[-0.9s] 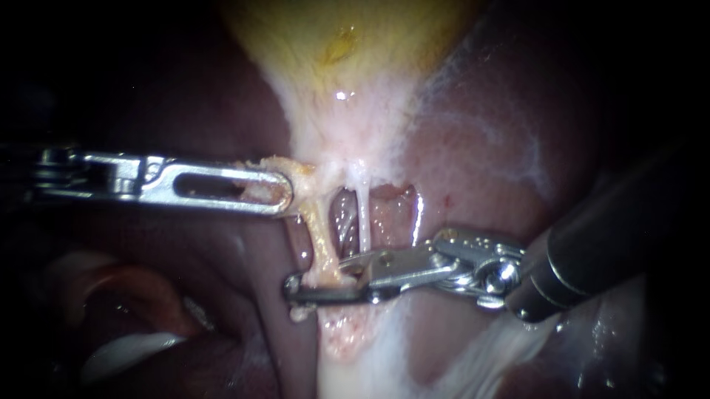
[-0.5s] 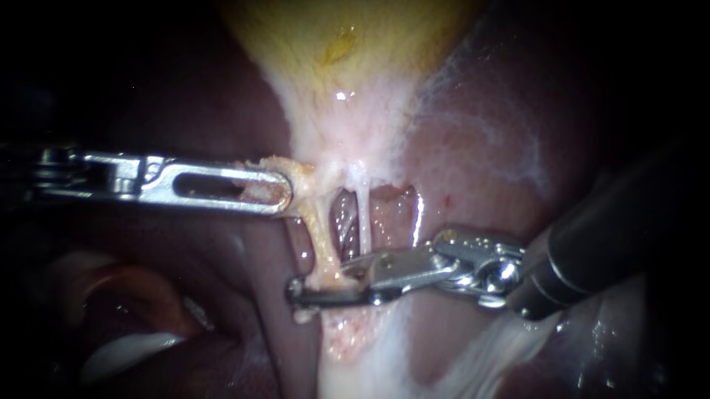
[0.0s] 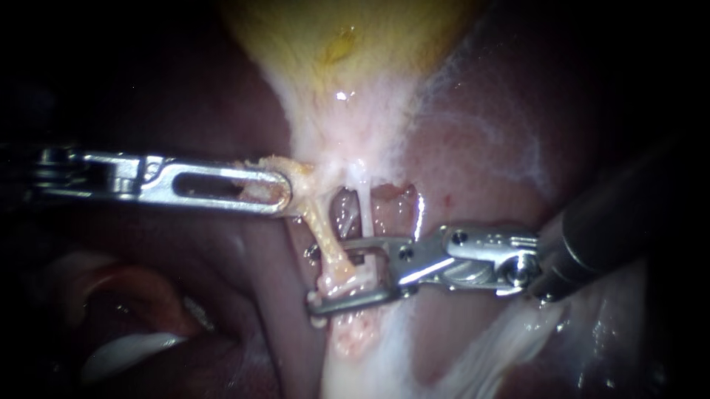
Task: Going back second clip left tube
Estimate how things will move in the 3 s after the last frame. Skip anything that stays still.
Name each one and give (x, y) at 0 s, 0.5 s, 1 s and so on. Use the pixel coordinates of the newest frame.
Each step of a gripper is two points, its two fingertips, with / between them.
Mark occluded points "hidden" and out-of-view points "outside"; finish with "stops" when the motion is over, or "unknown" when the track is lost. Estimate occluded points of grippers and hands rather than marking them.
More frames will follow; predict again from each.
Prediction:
white surgical clip: (338, 288) (337, 292) (338, 287) (322, 285) (323, 286) stops
left gripper: (291, 194)/(287, 187) (290, 193)/(287, 186) (288, 193)/(285, 186) (289, 192)/(286, 186) (294, 195)/(291, 188) (307, 197)/(304, 190) (323, 197)/(319, 191)
right gripper: (307, 254)/(312, 313) (339, 251)/(337, 316) (353, 234)/(356, 299) (388, 215)/(387, 284) (417, 203)/(418, 273) (436, 196)/(438, 267) (438, 196)/(440, 266)

